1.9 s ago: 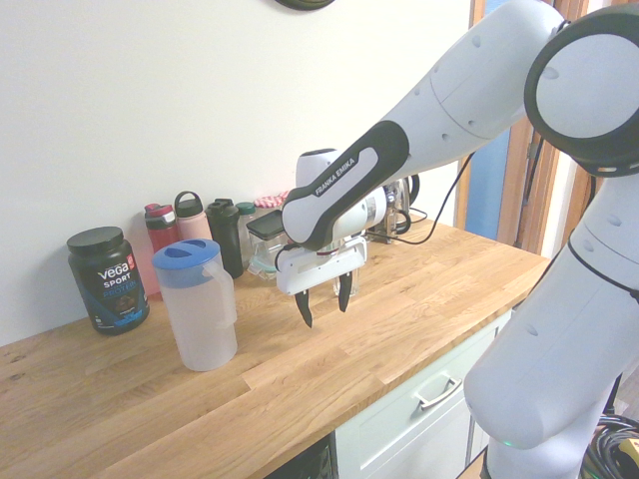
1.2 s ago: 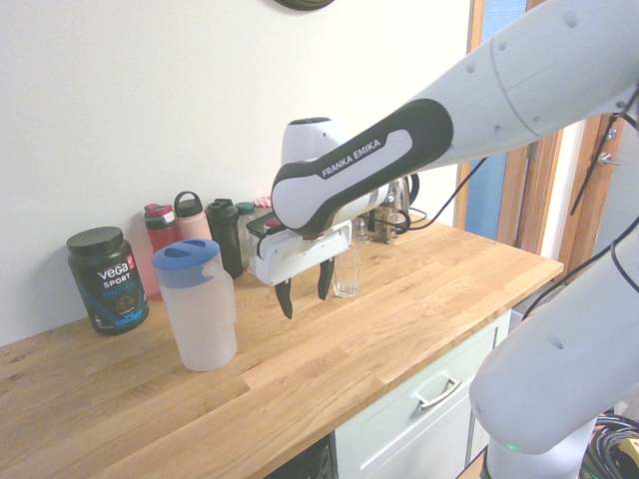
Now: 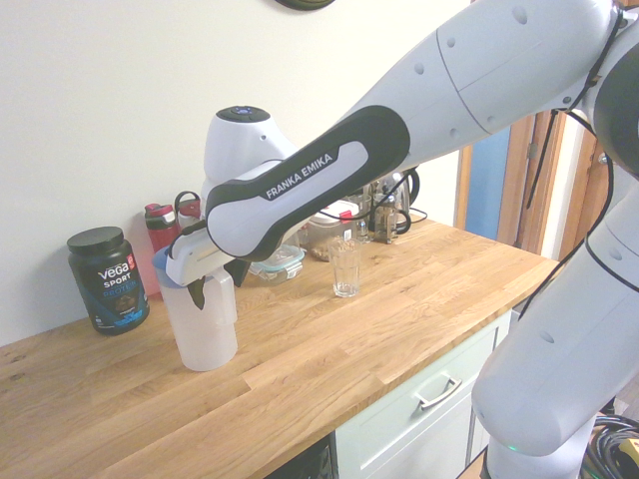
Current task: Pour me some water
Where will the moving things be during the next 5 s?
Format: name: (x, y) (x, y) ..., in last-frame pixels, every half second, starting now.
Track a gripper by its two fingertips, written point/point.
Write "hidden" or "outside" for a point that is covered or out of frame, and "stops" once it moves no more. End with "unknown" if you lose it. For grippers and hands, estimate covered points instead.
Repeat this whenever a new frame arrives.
translucent pitcher with blue lid: (198, 304) (198, 304) (195, 304) (199, 303) (262, 285) (333, 269) (403, 254) (436, 253) (444, 240) (421, 235) (410, 236)
robot gripper: (201, 309)/(239, 286) (205, 303)/(234, 283) (210, 300)/(223, 291) (217, 299)/(225, 293) (278, 276)/(287, 270) (352, 256)/(361, 251) (425, 239)/(435, 236) (460, 235)/(467, 231) (466, 218)/(471, 215) (439, 212)/(442, 209) (422, 212)/(425, 209)

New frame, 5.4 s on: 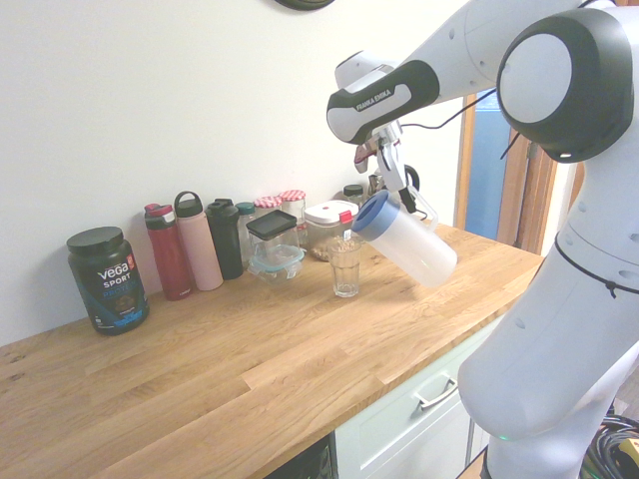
translucent pitcher with blue lid: (404, 237) (408, 227) (402, 227) (399, 222) (403, 220) (408, 220) (412, 221) (411, 238) (373, 245) (303, 273) (265, 285)
robot gripper: (411, 213)/(415, 209) (410, 201)/(415, 197) (403, 201)/(408, 197) (408, 199)/(412, 195) (420, 199)/(424, 195) (429, 205)/(434, 202) (434, 215)/(440, 211) (431, 234)/(438, 230) (394, 241)/(403, 237) (325, 266)/(334, 261) (284, 279)/(293, 274)

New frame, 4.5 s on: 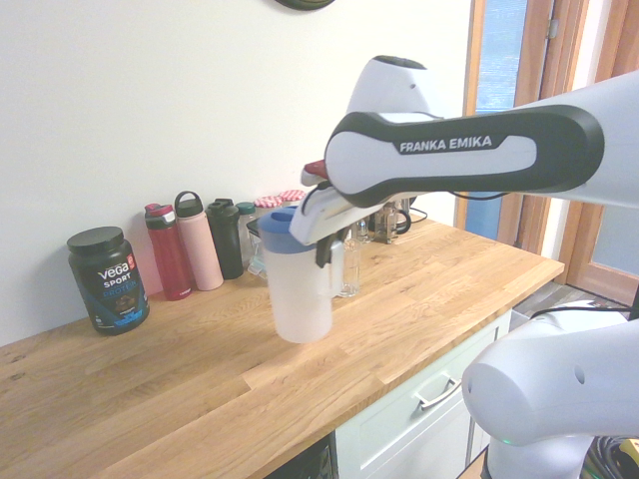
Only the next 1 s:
translucent pitcher with blue lid: (299, 274) (262, 286) (226, 297)
robot gripper: (321, 267)/(329, 262) (282, 280)/(290, 275) (243, 292)/(251, 287)

